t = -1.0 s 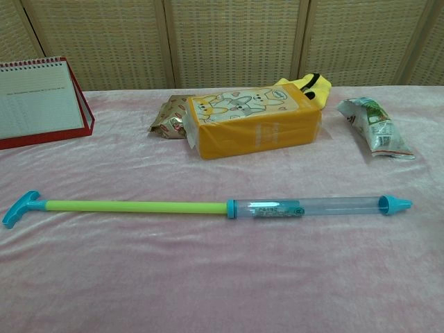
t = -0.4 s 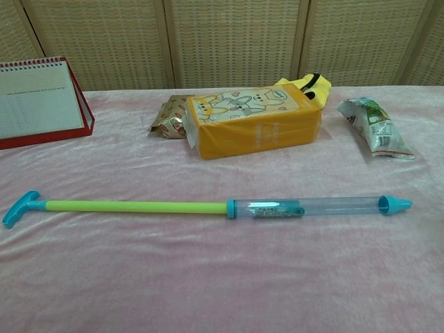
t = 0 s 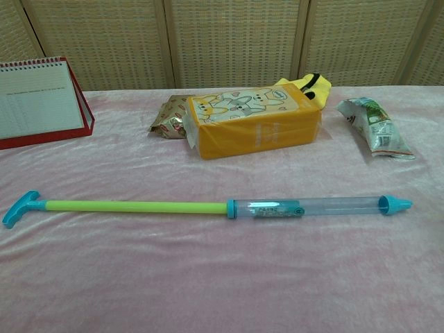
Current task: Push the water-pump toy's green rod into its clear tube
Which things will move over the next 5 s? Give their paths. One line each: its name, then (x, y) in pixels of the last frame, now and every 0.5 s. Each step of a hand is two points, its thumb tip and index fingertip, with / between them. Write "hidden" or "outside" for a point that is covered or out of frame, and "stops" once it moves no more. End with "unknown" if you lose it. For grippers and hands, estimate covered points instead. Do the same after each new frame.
green and blue water-pump toy: (208, 207) (208, 207) (208, 207) (208, 207) (207, 209) (208, 204) (206, 173) (207, 144) (212, 135) (215, 131) (219, 128)
left robot hand: outside (0, 176)/(5, 160) (35, 197)/(46, 180) (47, 208)/(57, 192) (53, 216)/(60, 202) (53, 204)/(57, 192) (46, 171)/(49, 158) (42, 147)/(44, 133) (33, 133)/(36, 118) (28, 129)/(31, 114) (27, 128)/(30, 111)
right robot hand: outside outside outside outside outside outside outside (443, 183)/(438, 137) (443, 185)/(430, 136) (442, 181)/(429, 130) (430, 179)/(421, 130)

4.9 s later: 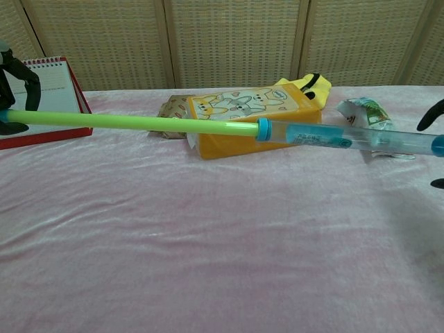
green and blue water-pump toy: (219, 128) (219, 128) (218, 129) (217, 137) (213, 147) (204, 154) (196, 159) (194, 165) (192, 171) (199, 182) (203, 188)
left robot hand: (28, 128)/(31, 112) (24, 127)/(27, 111) (26, 130)/(30, 114) (41, 138)/(46, 122) (64, 149)/(69, 133) (82, 156)/(87, 141) (94, 160)/(99, 144) (99, 162)/(105, 147) (98, 169)/(103, 155) (64, 176)/(88, 121) (43, 180)/(79, 101)
right robot hand: (432, 183)/(419, 129) (426, 164)/(429, 135) (421, 156)/(426, 133) (399, 162)/(403, 137) (370, 169)/(373, 142) (333, 177)/(336, 151) (307, 184)/(310, 159) (297, 192)/(299, 168) (295, 198)/(295, 173) (353, 209)/(336, 145) (388, 216)/(361, 128)

